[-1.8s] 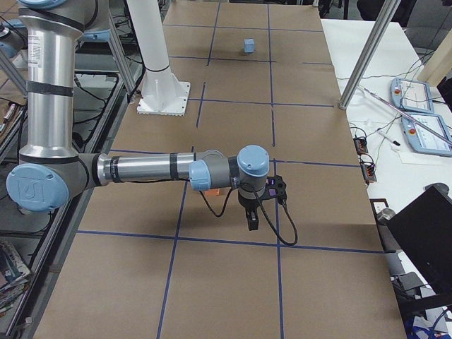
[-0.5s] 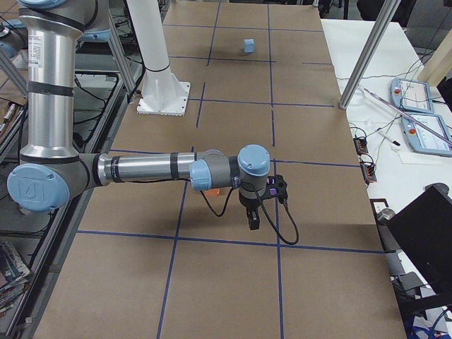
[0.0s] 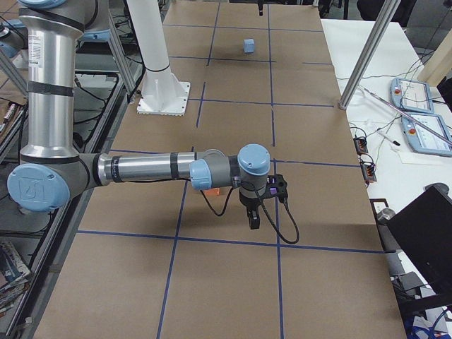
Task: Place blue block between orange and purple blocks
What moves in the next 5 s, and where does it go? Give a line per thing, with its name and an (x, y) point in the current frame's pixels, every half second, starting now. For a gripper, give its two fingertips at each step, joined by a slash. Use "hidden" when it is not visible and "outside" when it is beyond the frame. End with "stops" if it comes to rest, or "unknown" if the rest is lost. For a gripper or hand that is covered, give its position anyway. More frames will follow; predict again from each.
blue block: (249, 46) (249, 46) (249, 46) (251, 47) (256, 50) (257, 60) (252, 85) (249, 95) stops
left gripper: (255, 228)/(254, 221) (255, 228)/(254, 221) (254, 229)/(254, 222) (254, 229)/(254, 222) (254, 229)/(254, 222) (254, 229)/(253, 222) (254, 230)/(253, 223) (254, 230)/(253, 223) (255, 229)/(254, 222) (256, 227)/(256, 220) (265, 190)/(265, 184)
right gripper: (261, 16)/(261, 13) (257, 29)/(257, 25) (253, 42)/(253, 38) (253, 50)/(253, 45) (258, 52)/(257, 48) (259, 63)/(258, 58) (254, 89)/(253, 83) (251, 97)/(251, 90) (260, 78)/(259, 73) (268, 60)/(268, 56) outside

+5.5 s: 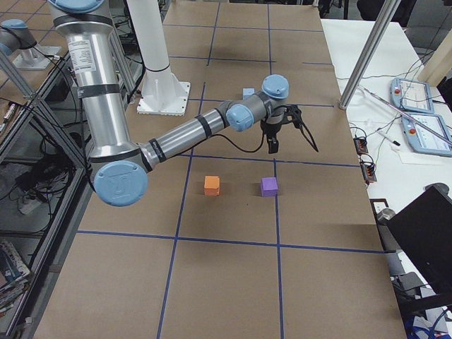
blue block: (249, 96) (249, 96) (249, 96) (249, 96) (249, 96) (249, 96) (249, 112) (250, 132) (250, 152) (247, 165) (243, 178)
left gripper: (273, 153)/(274, 148) (262, 120)/(264, 117) (258, 97)/(259, 93) (255, 94)/(256, 90) (253, 96)/(253, 92) (250, 98)/(251, 94) (251, 115)/(251, 110) (252, 136)/(252, 130) (253, 156)/(253, 150) (250, 169)/(250, 163) (247, 182)/(247, 175)

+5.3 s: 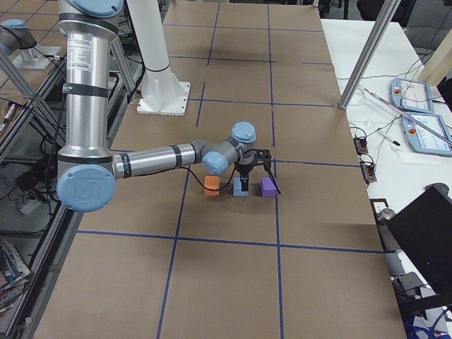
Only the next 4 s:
left gripper: (244, 191)/(244, 184) (246, 209)/(246, 202) (248, 227)/(248, 220) (249, 236)/(248, 229) stops

